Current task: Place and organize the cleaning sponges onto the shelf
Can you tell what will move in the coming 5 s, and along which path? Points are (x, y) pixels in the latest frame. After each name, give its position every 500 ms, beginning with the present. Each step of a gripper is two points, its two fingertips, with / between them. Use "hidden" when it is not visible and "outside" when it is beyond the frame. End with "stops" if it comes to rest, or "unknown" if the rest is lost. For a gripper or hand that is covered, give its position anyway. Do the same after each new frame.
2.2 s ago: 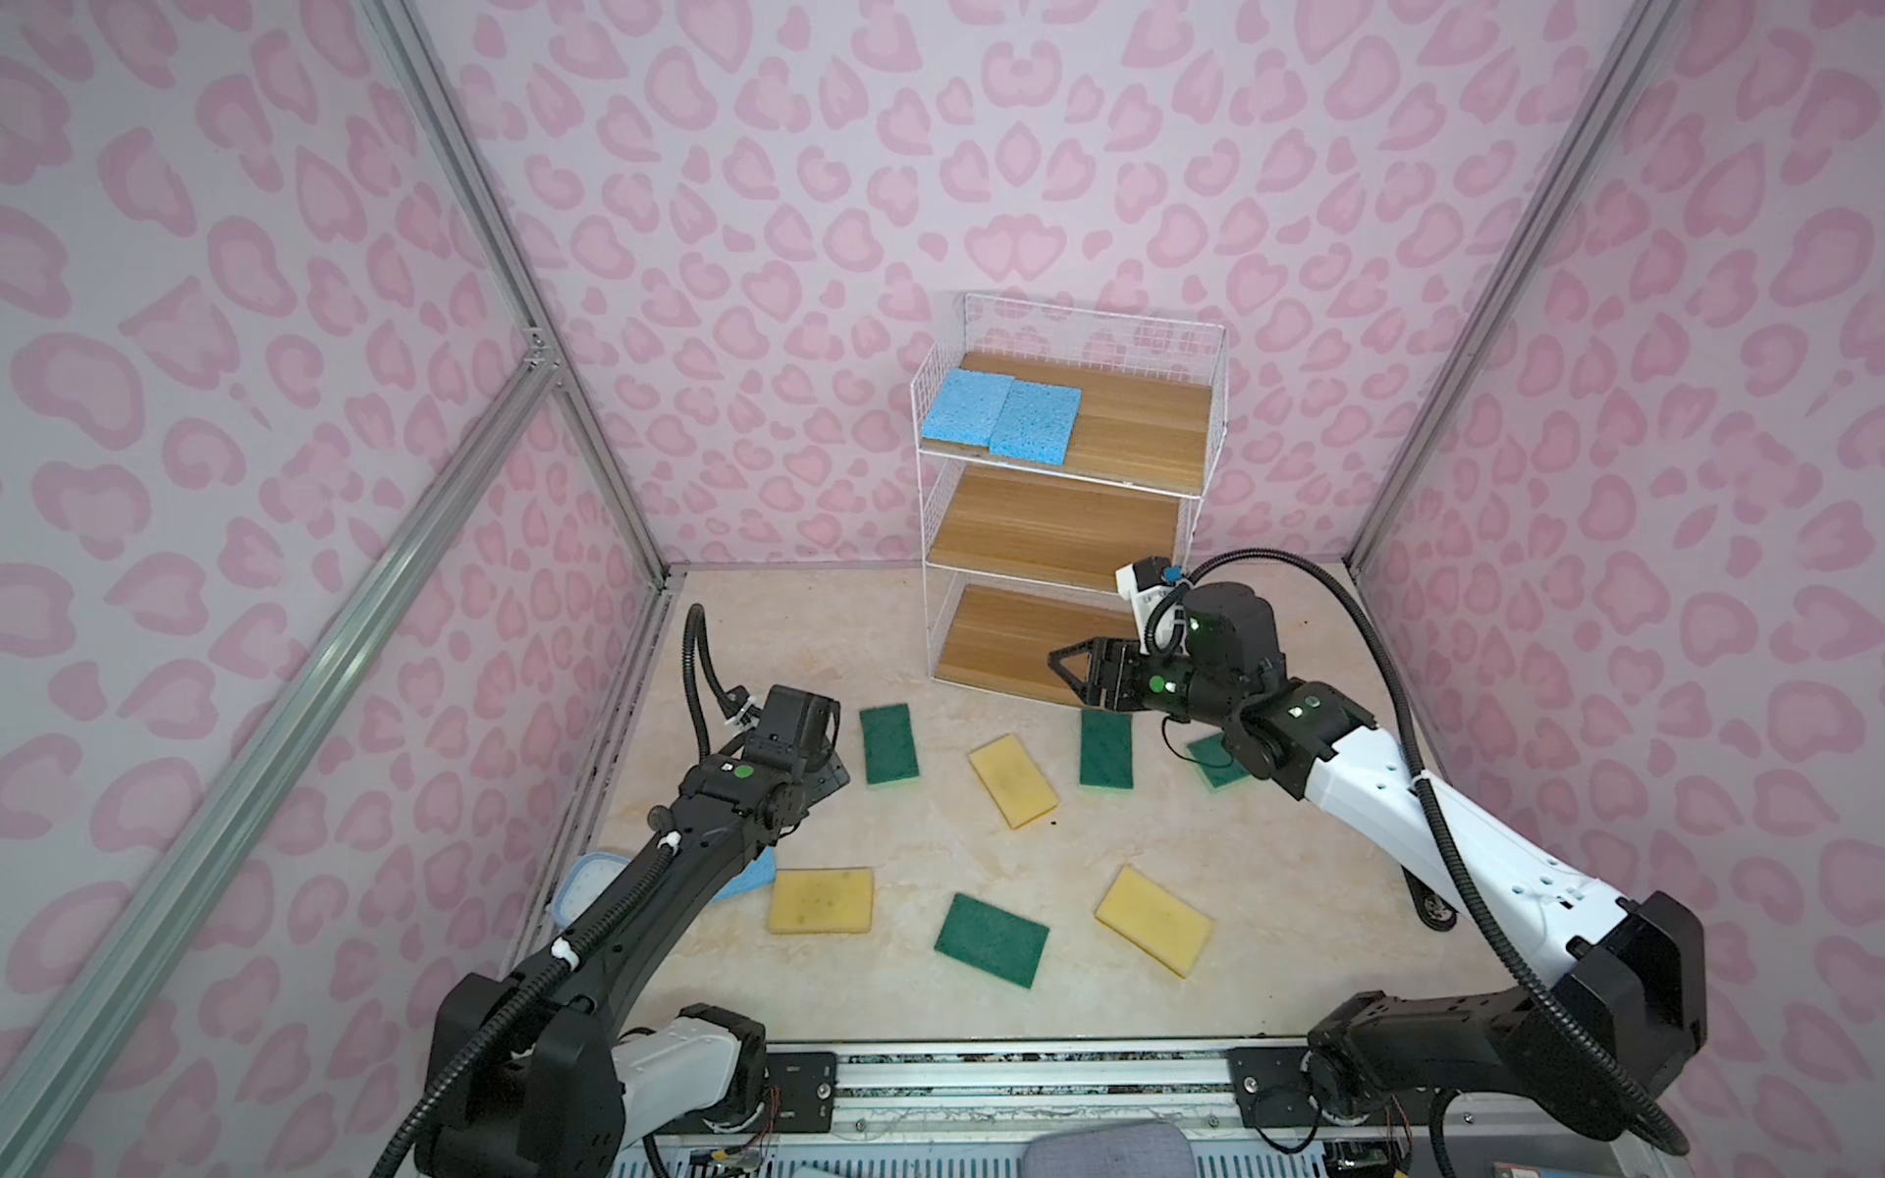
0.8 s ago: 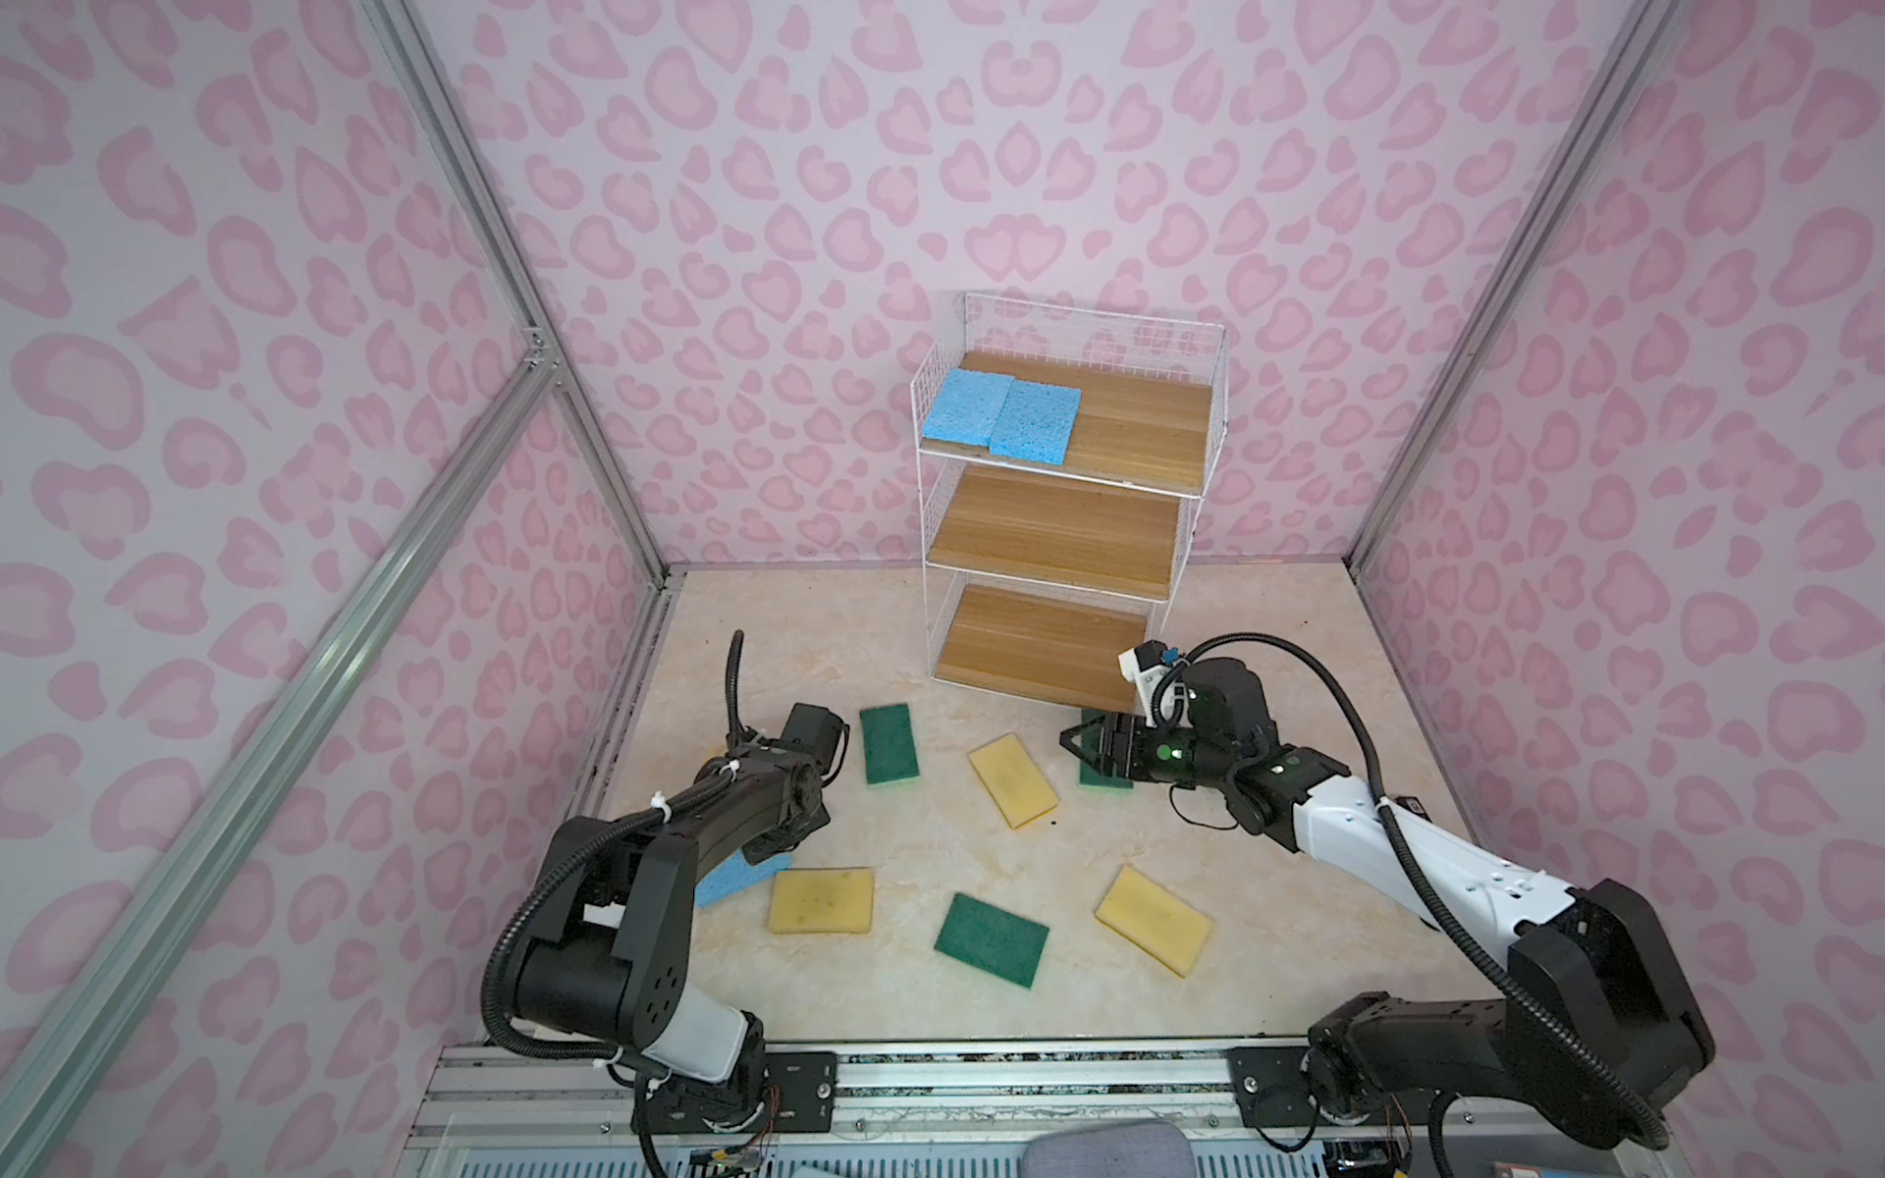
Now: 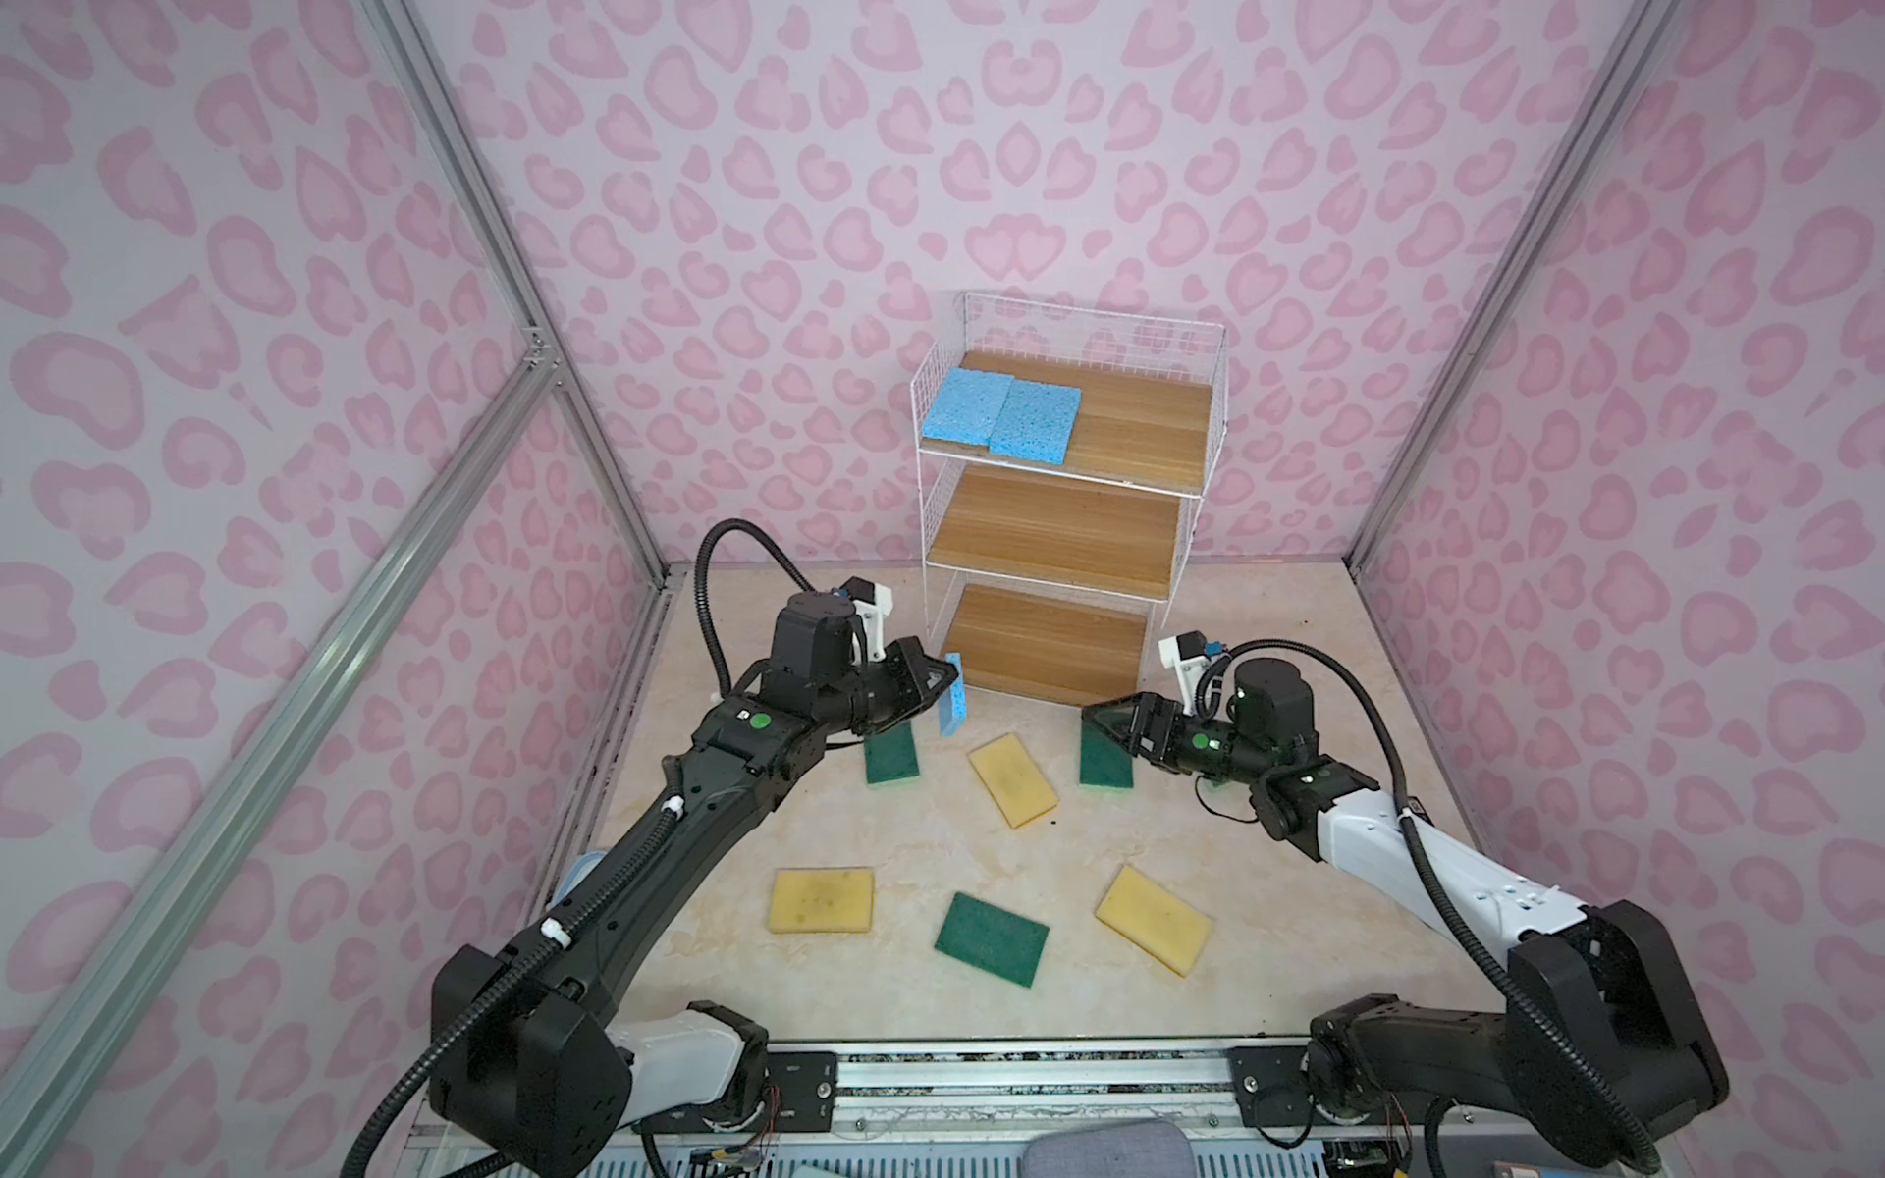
blue sponge: (951, 692) (1035, 631) (1056, 606) (1049, 610) (1040, 617) (1051, 613) (1046, 613) (1048, 617) (1046, 635) (1048, 675) (1049, 679)
robot's left gripper: (953, 672)/(954, 671) (1041, 594)/(1041, 594) (1055, 578)/(1056, 577) (1035, 588)/(1035, 587) (1024, 596)/(1024, 595) (1038, 593)/(1038, 592) (1039, 593)/(1039, 592) (1035, 595)/(1035, 594) (1012, 629)/(1017, 615) (984, 668)/(995, 660) (973, 691)/(996, 682)
robot's right gripper: (1085, 713)/(1110, 726) (1084, 668)/(1097, 681) (1085, 612)/(1085, 620) (1087, 611)/(1087, 611) (1086, 624)/(1091, 634) (1073, 614)/(1074, 623) (1066, 604)/(1065, 607) (1071, 612)/(1071, 612) (1083, 630)/(1083, 630) (1089, 665)/(1090, 665) (1090, 665)/(1091, 665)

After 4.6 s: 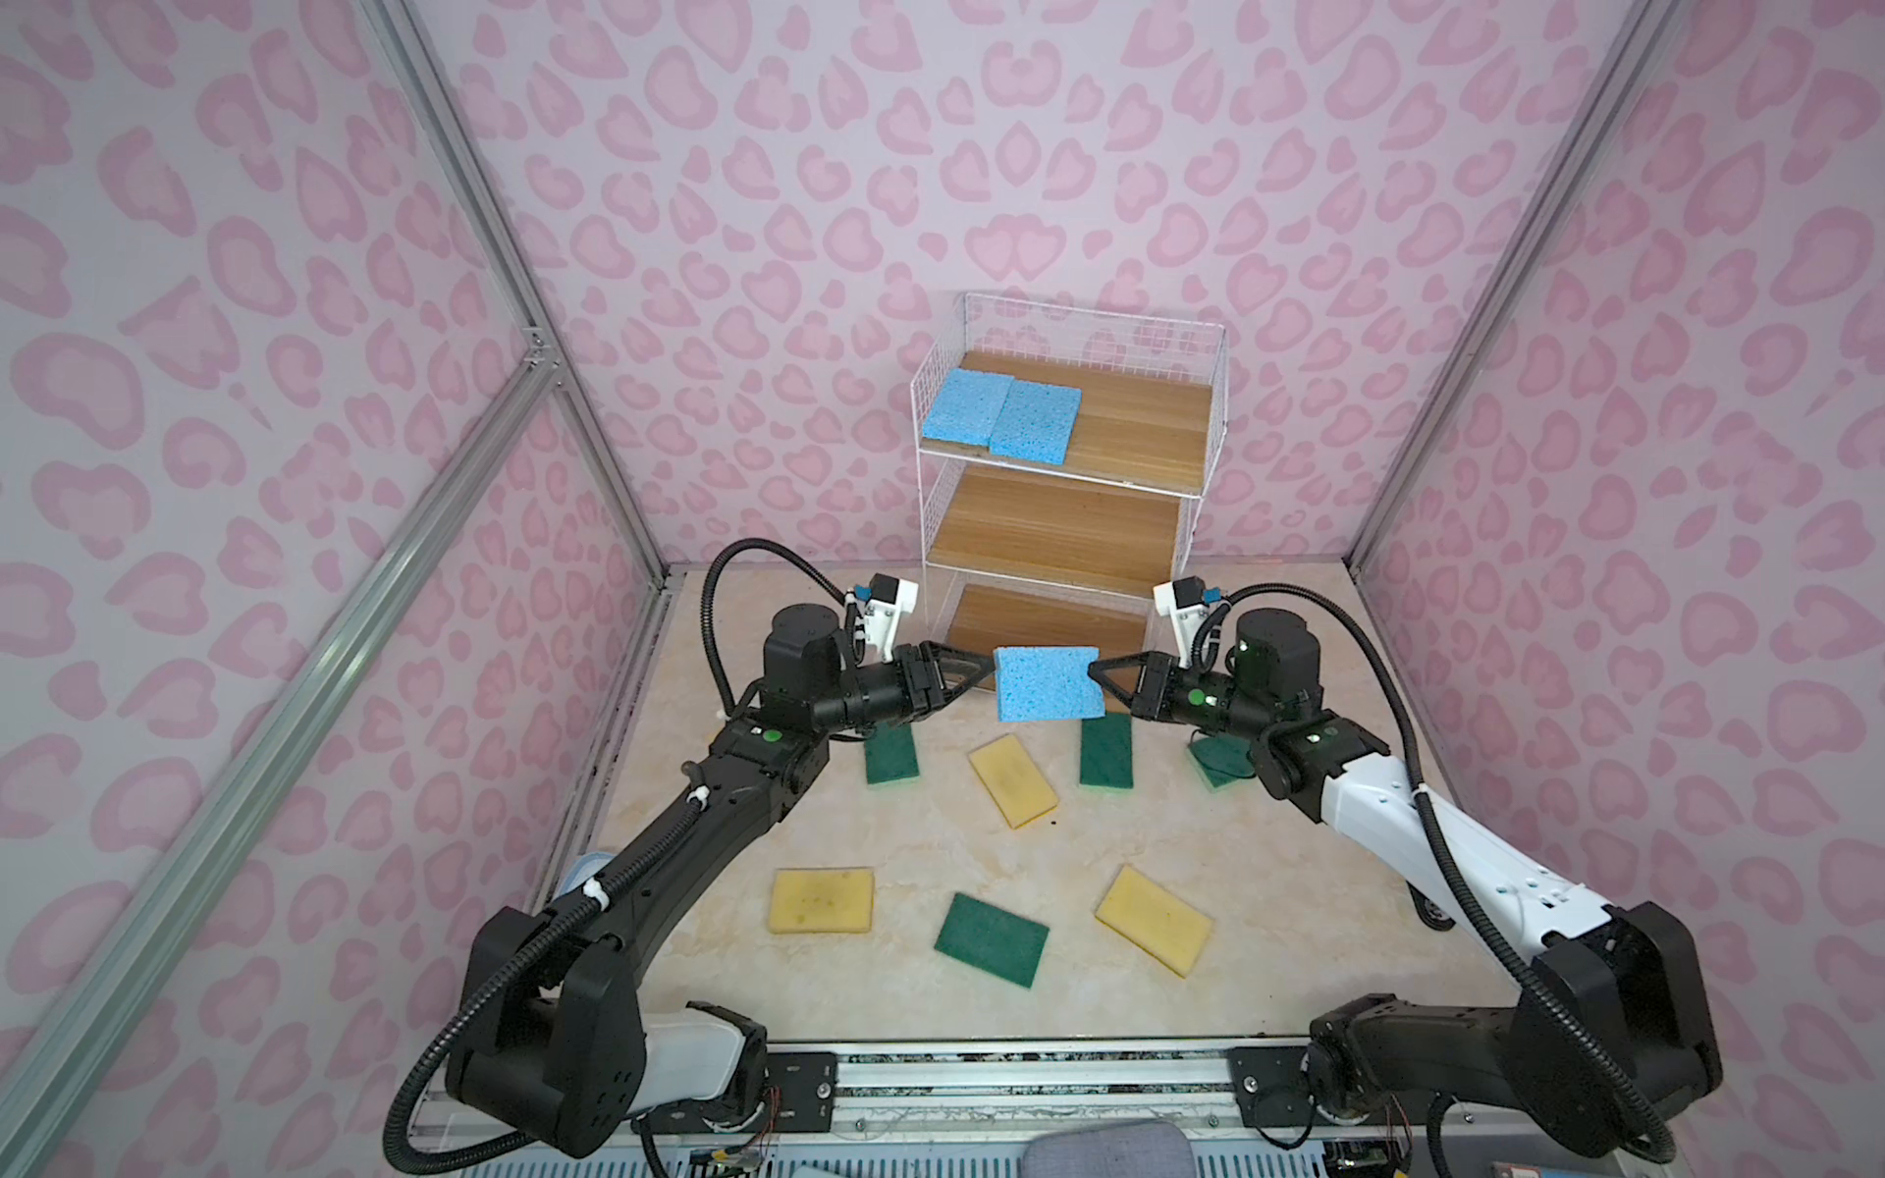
blue sponge: (1049, 683) (1049, 677) (1047, 676) (1047, 666) (1049, 625) (1068, 552) (1105, 486) (1116, 448) (1144, 431) stops
robot's left gripper: (979, 674)/(993, 665) (977, 689)/(1000, 682) (992, 684)/(1004, 679) (1008, 677)/(1008, 676) (995, 636)/(996, 635) (1027, 561)/(1028, 560) (1080, 486)/(1081, 485) (1095, 459)/(1096, 458) (1121, 443)/(1122, 442) (1144, 444)/(1144, 443) (1130, 450)/(1130, 448)
robot's right gripper: (1090, 668)/(1090, 669) (1090, 664)/(1090, 664) (1088, 661)/(1089, 662) (1089, 660)/(1095, 662) (1152, 646)/(1175, 654) (1219, 668)/(1258, 691) (1240, 673)/(1283, 700) (1237, 680)/(1279, 708) (1232, 685)/(1273, 711) (1226, 691)/(1262, 717) (1219, 692)/(1254, 718)

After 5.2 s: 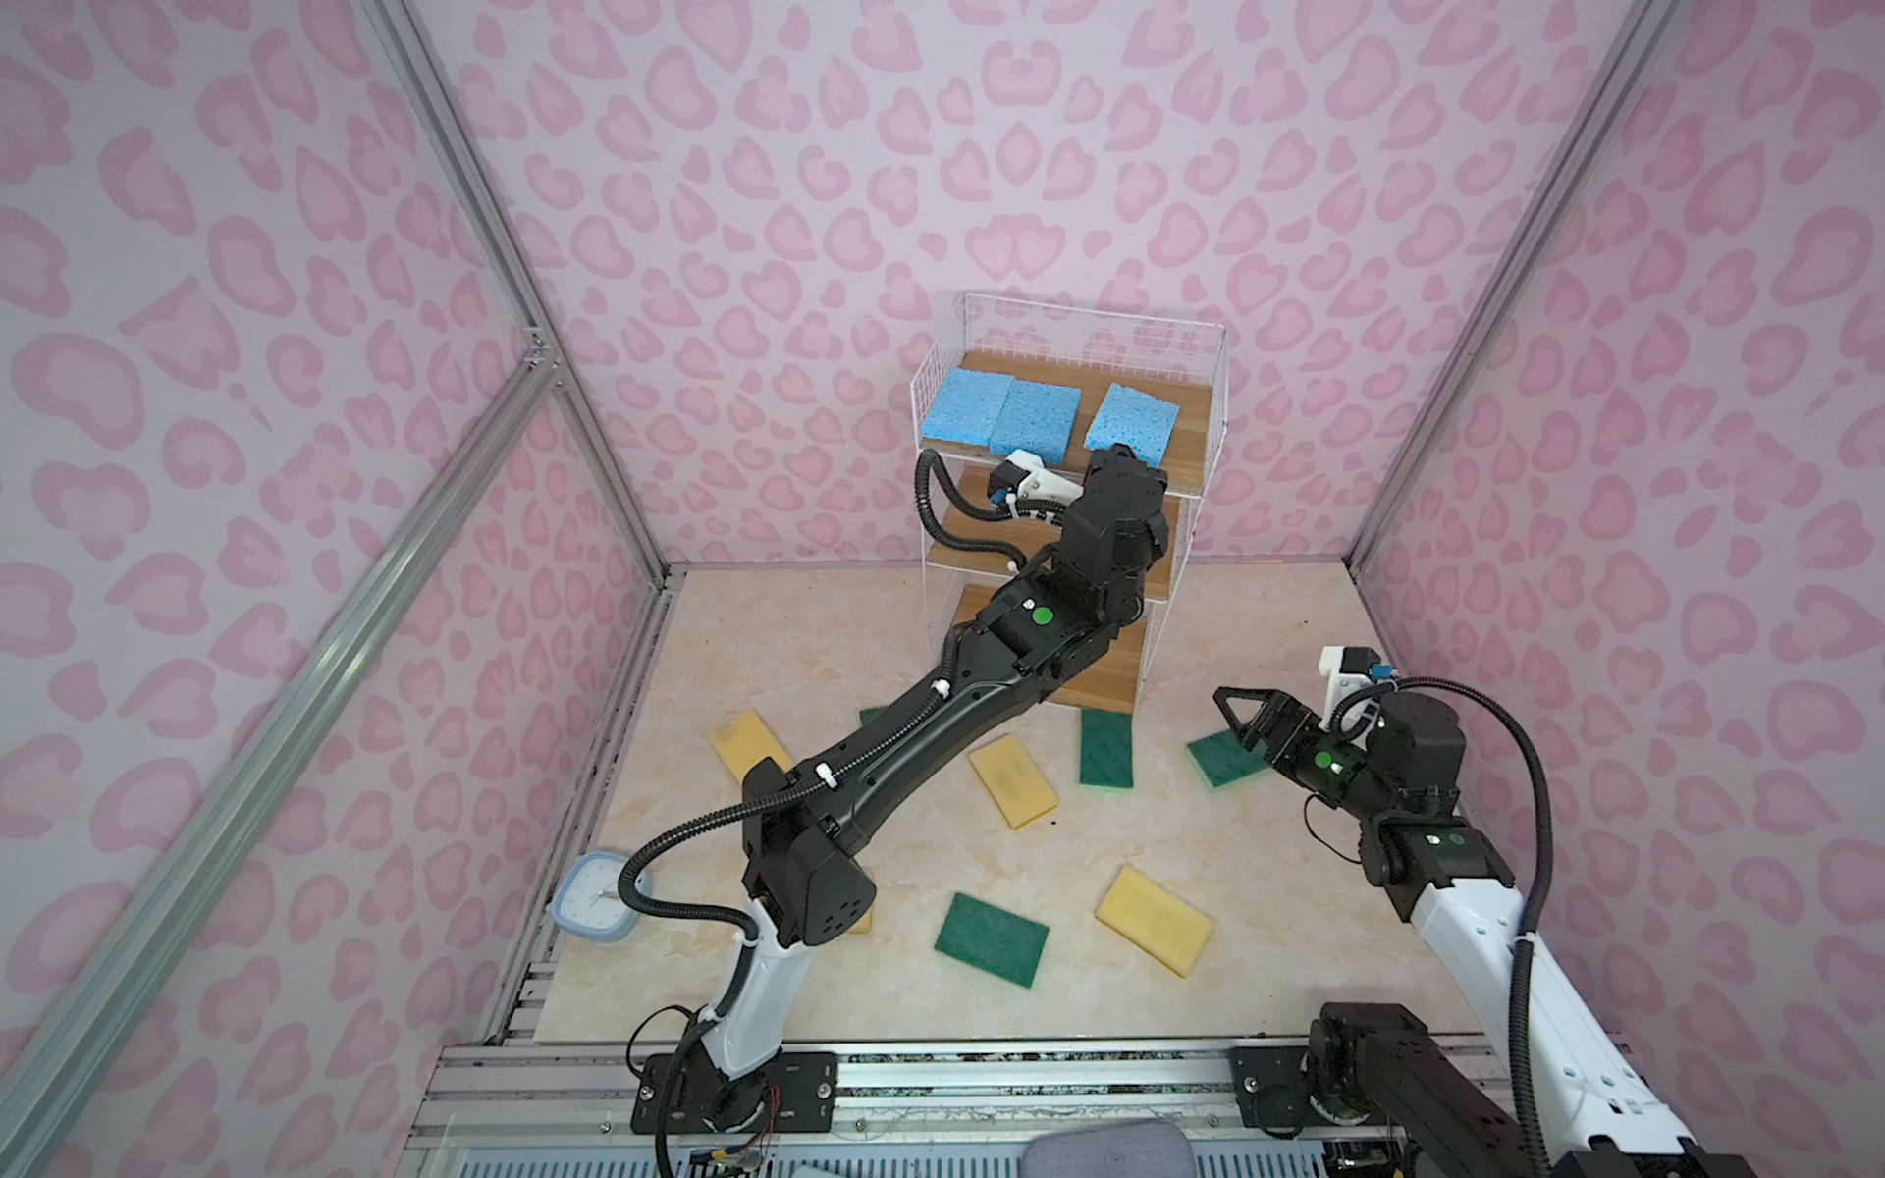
robot's left gripper: (1125, 447)/(1126, 446) (1122, 448)/(1122, 446) (1121, 464)/(1133, 424) (1139, 469)/(1169, 398) (1114, 499)/(1159, 431) (1034, 538)/(1095, 481) (870, 620)/(918, 585) (851, 679)/(905, 649) (857, 703)/(911, 675) stops
robot's right gripper: (1217, 693)/(1252, 718) (1216, 694)/(1251, 719) (1217, 694)/(1252, 718) (1218, 690)/(1254, 715) (1220, 685)/(1255, 709) (1212, 665)/(1238, 675) (1165, 571)/(1173, 571) (1073, 451)/(1131, 447) (1084, 467)/(1143, 468) (1066, 461)/(1116, 471) (1090, 445)/(1138, 451)

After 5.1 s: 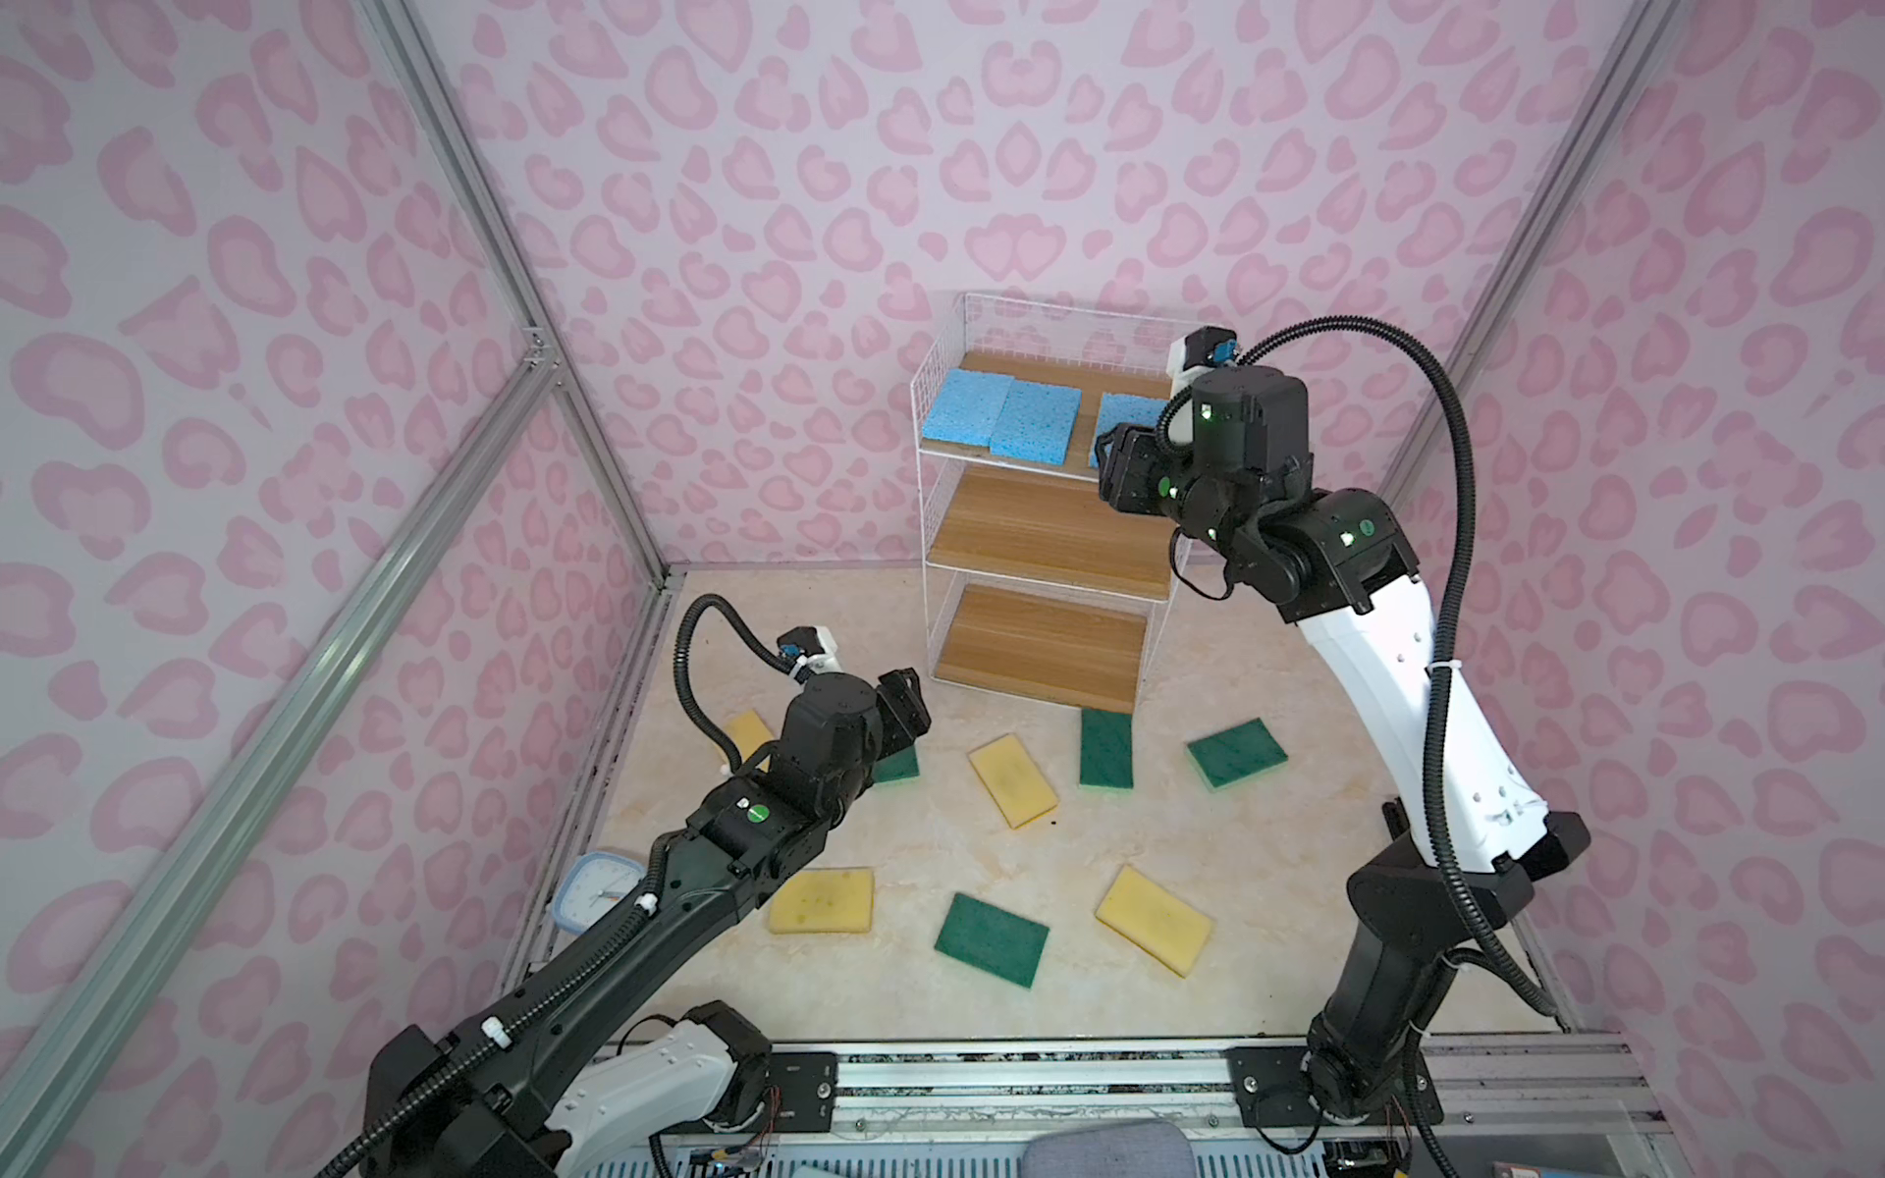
robot's left gripper: (859, 699)/(914, 674) (858, 699)/(913, 673) (855, 700)/(910, 674) (852, 702)/(907, 676) (852, 702)/(907, 676) (850, 703)/(907, 677) (835, 706)/(905, 675) (810, 711)/(872, 681) (776, 750)/(827, 718) (745, 772)/(784, 743) (725, 787)/(757, 760)
robot's right gripper: (1098, 443)/(1150, 450) (1125, 440)/(1180, 452) (1113, 434)/(1158, 446) (1131, 441)/(1147, 445) (1154, 440)/(1162, 442) (1131, 447)/(1146, 449) (1120, 450)/(1169, 460) (1140, 463)/(1200, 472) (1131, 615)/(1182, 617) (1102, 704)/(1145, 708) (1093, 717)/(1133, 721)

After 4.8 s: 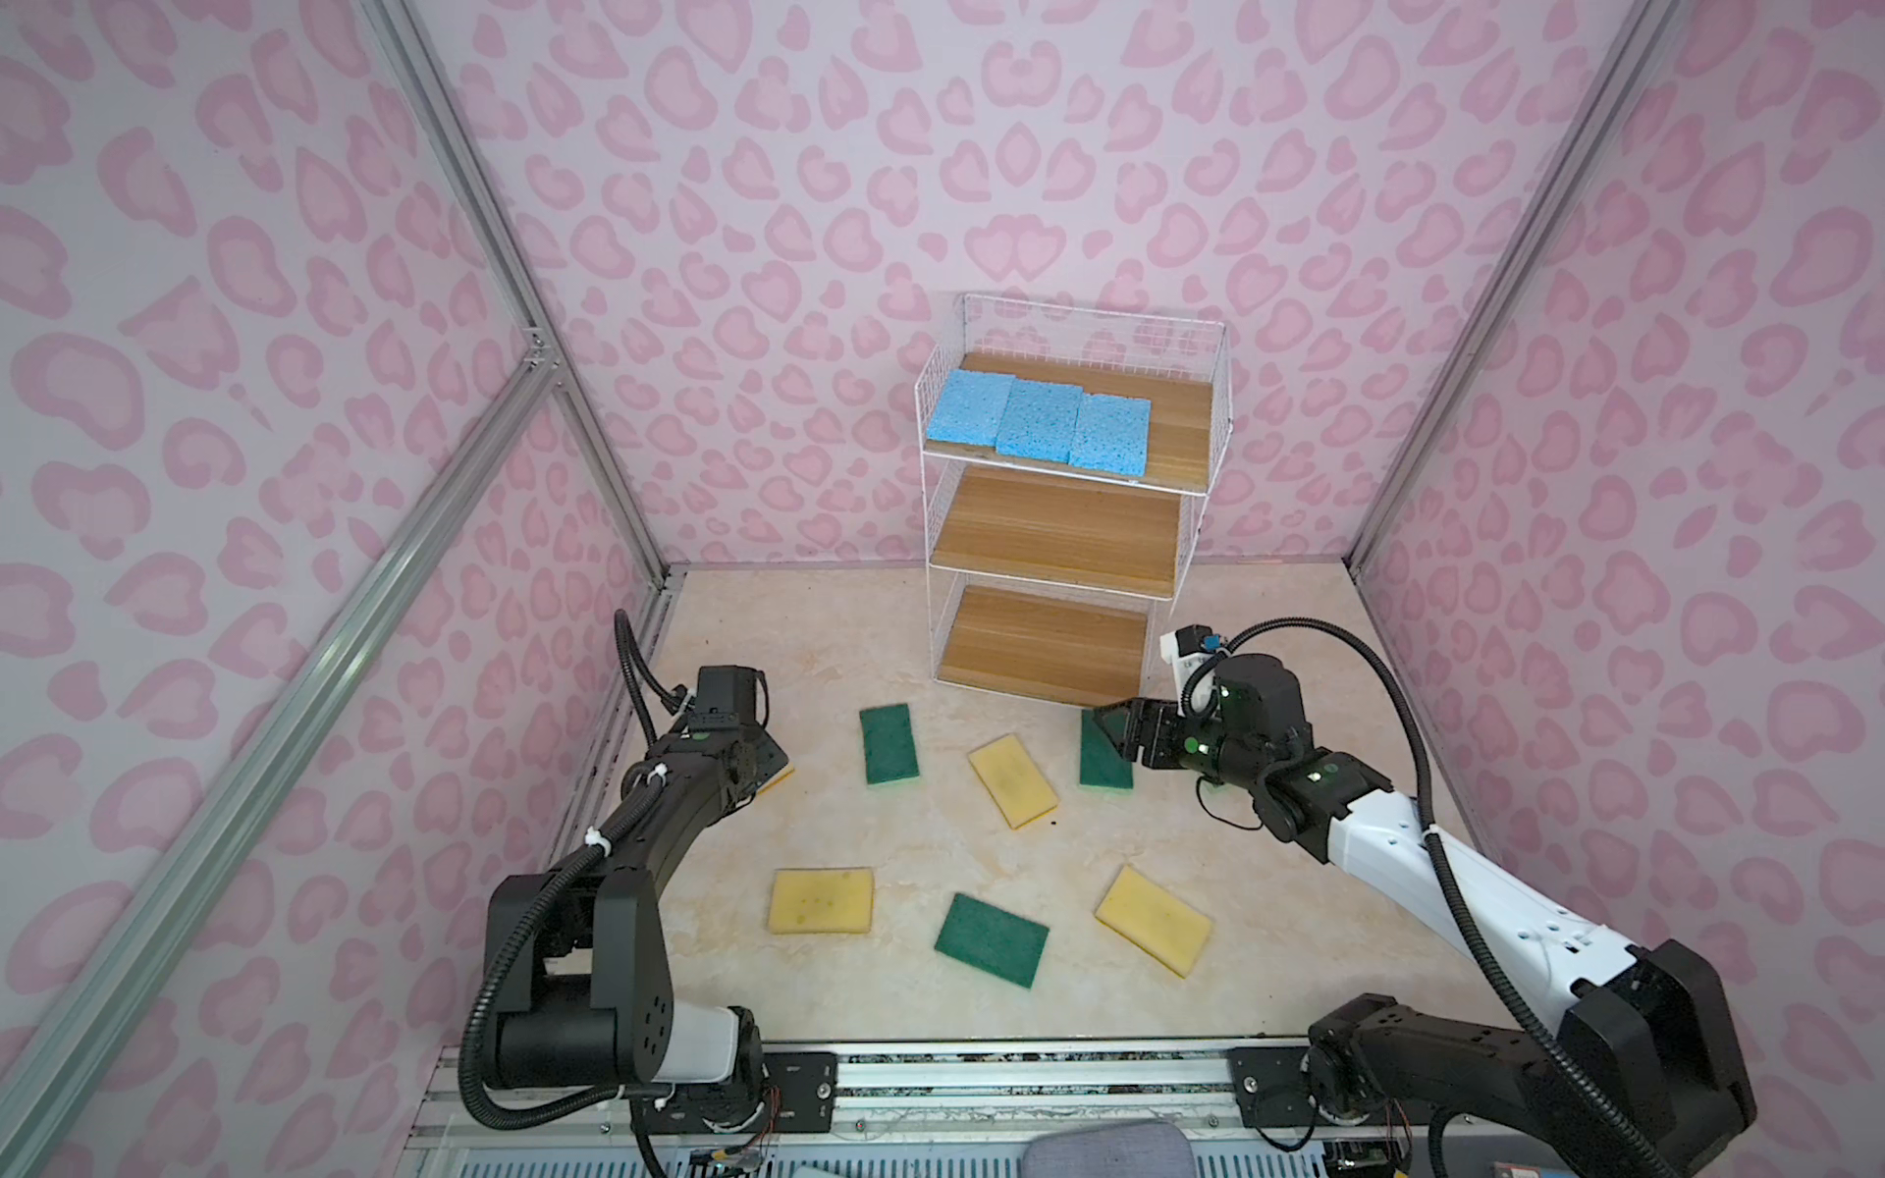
yellow sponge: (751, 751) (751, 751) (751, 751) (791, 730) (874, 707) (960, 691) (992, 680) (1000, 669) (1003, 646) (1001, 591) (990, 553)
robot's left gripper: (729, 784)/(763, 756) (725, 792)/(749, 771) (744, 777)/(746, 776) (762, 762)/(763, 761) (863, 736)/(864, 735) (944, 713)/(945, 713) (976, 704)/(977, 703) (978, 702)/(979, 701) (912, 700)/(980, 684) (860, 747)/(928, 728) (847, 762)/(915, 745)
robot's right gripper: (1095, 713)/(1135, 717) (1094, 718)/(1133, 722) (1093, 715)/(1131, 720) (1087, 719)/(1124, 724) (1055, 738)/(1089, 742) (1023, 733)/(1051, 736) (1009, 716)/(1030, 719) (1015, 710)/(1022, 712) (1022, 691)/(1026, 692) (1022, 635)/(1025, 638) (998, 580)/(1001, 584)

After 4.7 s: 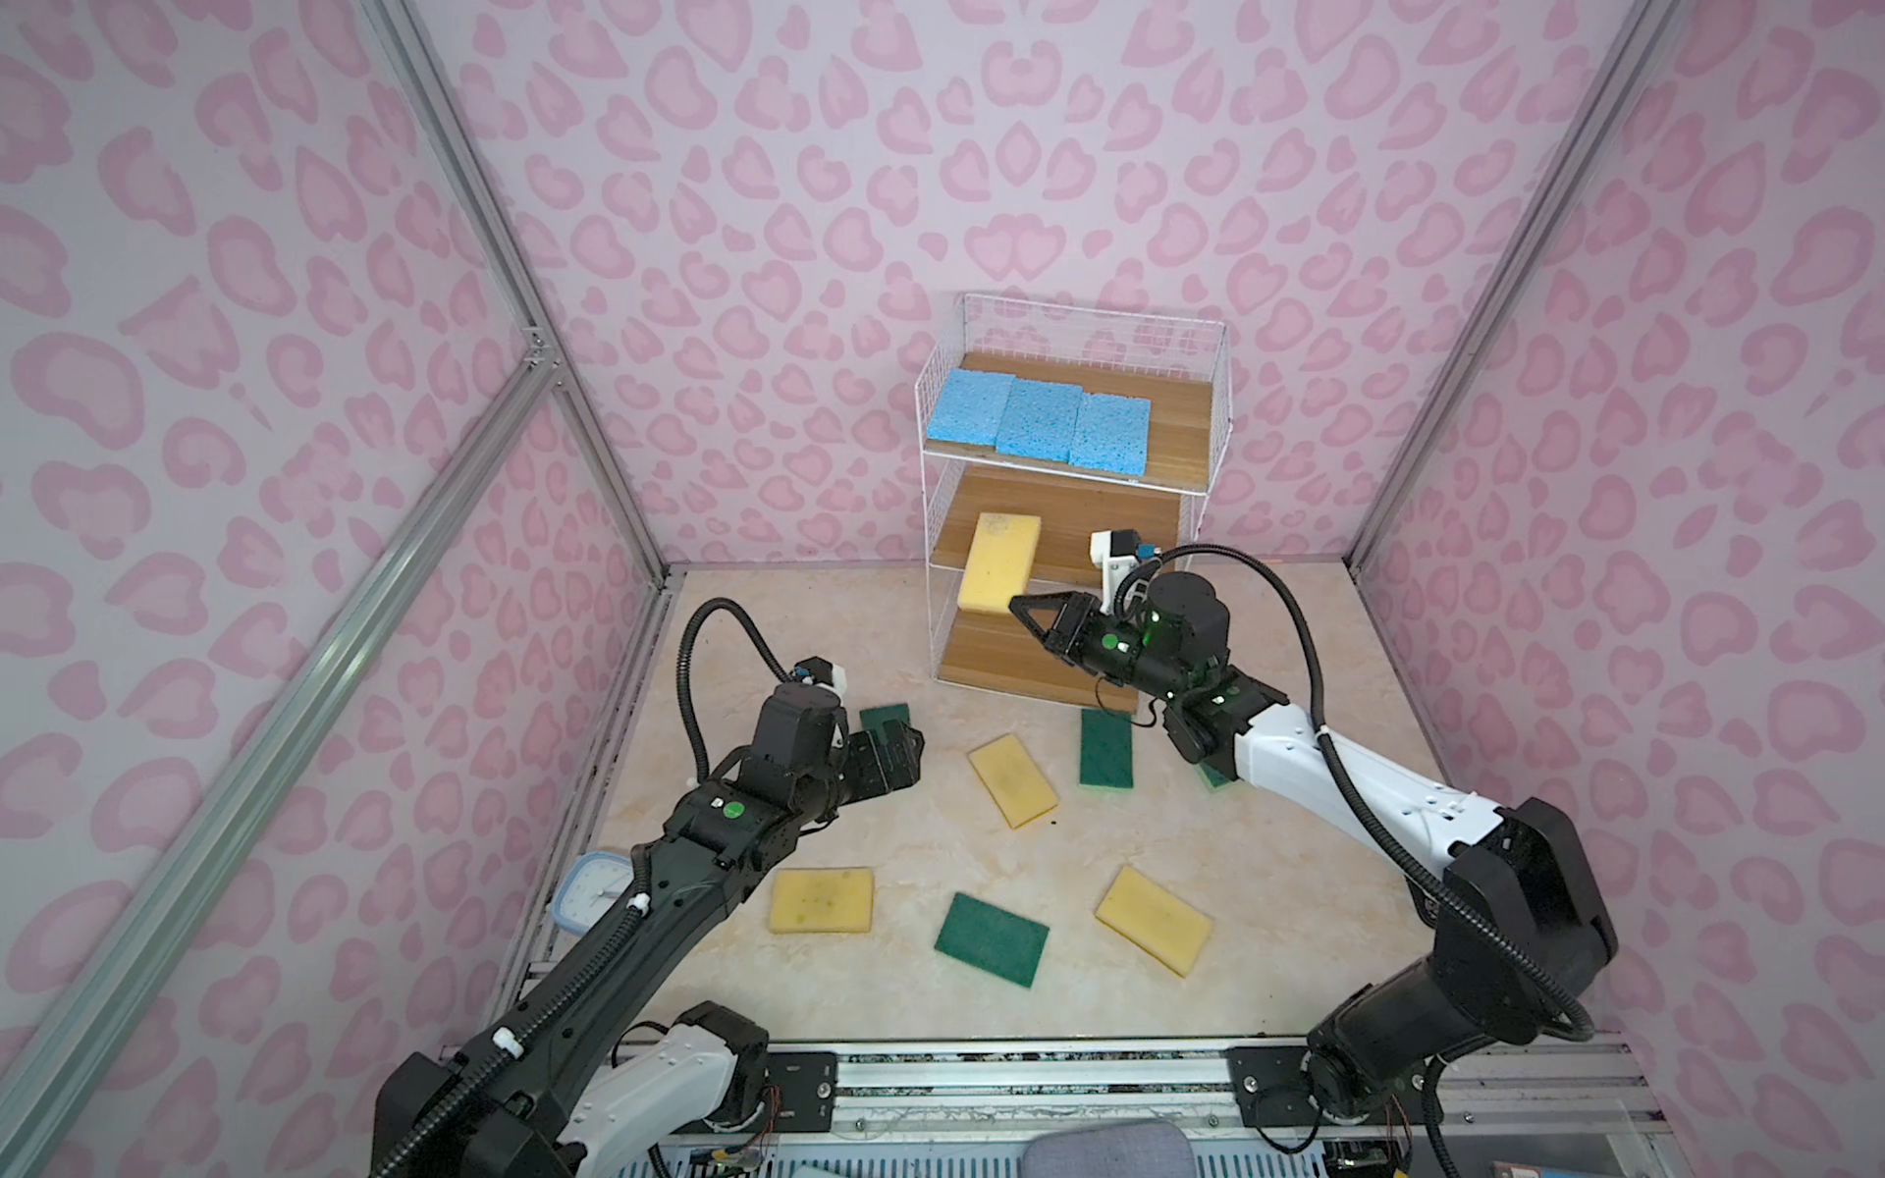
yellow sponge: (998, 562) (985, 547) (971, 531) (971, 524) (975, 526) (982, 531) (993, 535) (988, 532) (980, 527) stops
robot's left gripper: (853, 757)/(921, 739) (847, 764)/(915, 748) (844, 769)/(913, 754) (845, 776)/(913, 761) (845, 777)/(913, 762) (846, 777)/(914, 762) (848, 770)/(916, 755) (848, 768)/(916, 753) (846, 767)/(914, 752) (840, 770)/(907, 753) (830, 789)/(879, 771)
robot's right gripper: (1012, 603)/(1015, 606) (987, 565)/(990, 568) (976, 545)/(980, 550) (980, 543)/(987, 552) (976, 533)/(989, 550) (975, 532)/(1004, 559) (984, 538)/(1028, 559) (995, 545)/(1022, 556) (972, 540)/(1001, 551) (966, 540)/(1003, 554) (976, 572)/(1018, 584)

